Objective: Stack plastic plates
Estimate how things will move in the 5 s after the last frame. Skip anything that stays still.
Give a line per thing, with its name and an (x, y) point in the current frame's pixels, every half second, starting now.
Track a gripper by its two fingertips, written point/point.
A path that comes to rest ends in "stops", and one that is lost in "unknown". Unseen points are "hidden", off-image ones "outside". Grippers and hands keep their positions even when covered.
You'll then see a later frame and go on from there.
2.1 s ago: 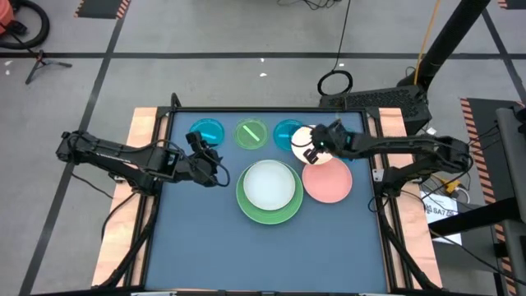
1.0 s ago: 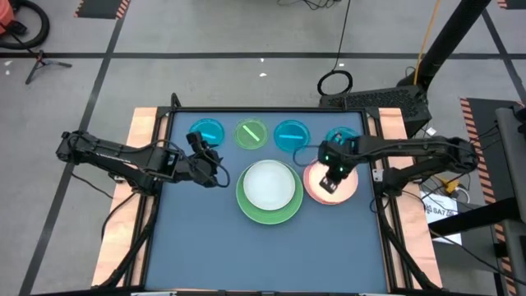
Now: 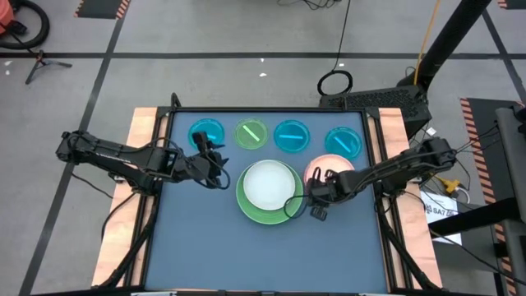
cream plate: (330, 176) (330, 177) (346, 172) (350, 173) (341, 176) (336, 177) (336, 176) (344, 186) stops
pink plate: (329, 178) (329, 179) (337, 178) (337, 179) (336, 179) (335, 179) (334, 177) (344, 187) stops
robot's right gripper: (318, 198)/(318, 196) (319, 198)/(322, 195) (351, 194)/(355, 189) (345, 199)/(349, 193) (327, 201)/(330, 195) (328, 201)/(328, 201) (332, 193)/(332, 192) (333, 191)/(333, 191) (330, 210)/(330, 210) (336, 216)/(337, 212) (342, 212)/(344, 206)

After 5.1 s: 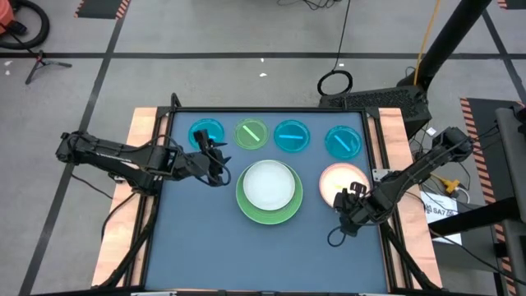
cream plate: (344, 186) (344, 186) (339, 183) (339, 184) (337, 182) (334, 179) stops
pink plate: (344, 187) (344, 187) (338, 183) (339, 184) (337, 182) (334, 179) stops
robot's right gripper: (341, 213)/(343, 206) (339, 216)/(341, 209) (342, 215)/(344, 208) (342, 208)/(343, 205) (338, 198)/(338, 198) (334, 197)/(336, 193) (321, 195)/(326, 189) (317, 190)/(321, 186) (317, 189)/(323, 185) (314, 194)/(319, 190) (317, 192)/(317, 191)

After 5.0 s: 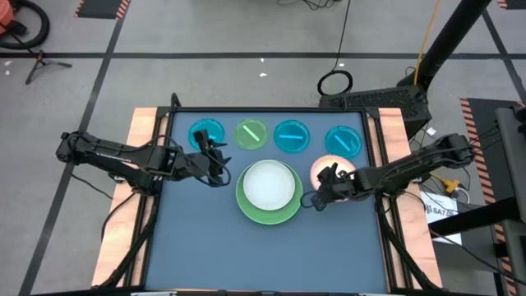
cream plate: (334, 177) (336, 187) (304, 185) (272, 183) (240, 182) (215, 187) (210, 197) (211, 202) stops
robot's left gripper: (228, 144)/(231, 157) (228, 144)/(233, 156) (230, 143)/(234, 156) (229, 143)/(234, 156) (209, 154)/(216, 167) (193, 154)/(202, 167) (192, 153)/(202, 166) (192, 153)/(202, 166) (193, 155)/(203, 168) (194, 155)/(203, 168) (194, 150)/(204, 162)
robot's right gripper: (317, 192)/(317, 191) (322, 203)/(322, 203) (319, 192)/(319, 192) (295, 193)/(295, 193) (249, 206)/(249, 206) (225, 211)/(225, 211) (217, 217)/(217, 216) (223, 213)/(221, 208) (269, 197)/(269, 193) (314, 207)/(314, 203) (322, 205)/(325, 198)

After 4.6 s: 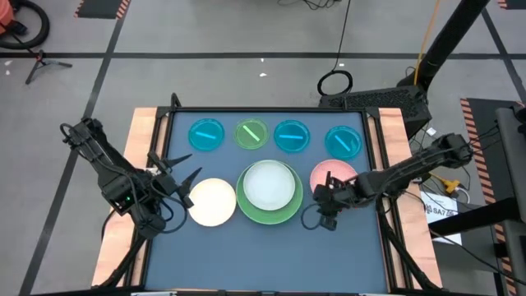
pink plate: (334, 183) (334, 183) (317, 184) (296, 185) (274, 186) (270, 186) stops
robot's left gripper: (194, 154)/(203, 167) (194, 150)/(204, 162) (194, 150)/(204, 162) (194, 150)/(204, 162) (194, 150)/(204, 162) (200, 155)/(209, 167) (215, 164)/(223, 174) (222, 172)/(223, 184) (212, 173)/(214, 183) (210, 178)/(211, 182) (205, 179)/(205, 180)
robot's right gripper: (317, 210)/(318, 205) (322, 205)/(325, 198) (327, 199)/(327, 199) (292, 195)/(292, 194) (284, 203)/(284, 197) (293, 200)/(292, 195) (297, 174)/(297, 168) (303, 177)/(302, 171) stops

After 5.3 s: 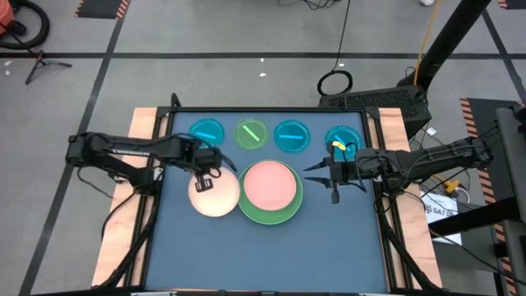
cream plate: (214, 192) (257, 179) (265, 183) (266, 183) (267, 185) stops
robot's left gripper: (207, 168)/(207, 168) (245, 155)/(245, 155) (252, 161)/(254, 163) (253, 161)/(254, 164) (252, 162)/(253, 165) (251, 166)/(252, 169) (250, 161)/(250, 164) (242, 152)/(242, 155) (234, 145)/(234, 148) (229, 138)/(230, 141) (228, 139)/(228, 142)
robot's right gripper: (305, 178)/(304, 171) (305, 177)/(304, 171) (305, 177)/(304, 171) (305, 177)/(304, 171) (305, 177)/(304, 171) (305, 177)/(304, 171) (311, 152)/(313, 147) (302, 143)/(305, 139) (296, 127)/(300, 125) (305, 133)/(311, 131) (303, 136)/(309, 134)

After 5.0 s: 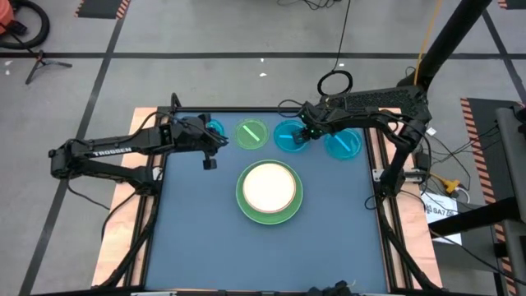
translucent teal saucer: (291, 136) (289, 136) (288, 139) (281, 154) (266, 186) stops
translucent teal saucer: (343, 142) (343, 142) (343, 142) (343, 142) (343, 142) (343, 142) (343, 142) (343, 142) (341, 142) (323, 149) (300, 159)
robot's right gripper: (303, 136)/(309, 134) (305, 135)/(305, 135) (305, 125)/(305, 125) (296, 138)/(296, 138) (283, 164)/(284, 161) (300, 150)/(305, 147) (322, 146)/(327, 145) (325, 147)/(329, 145) (326, 146)/(326, 146) (307, 141)/(307, 141) (277, 173)/(277, 173)

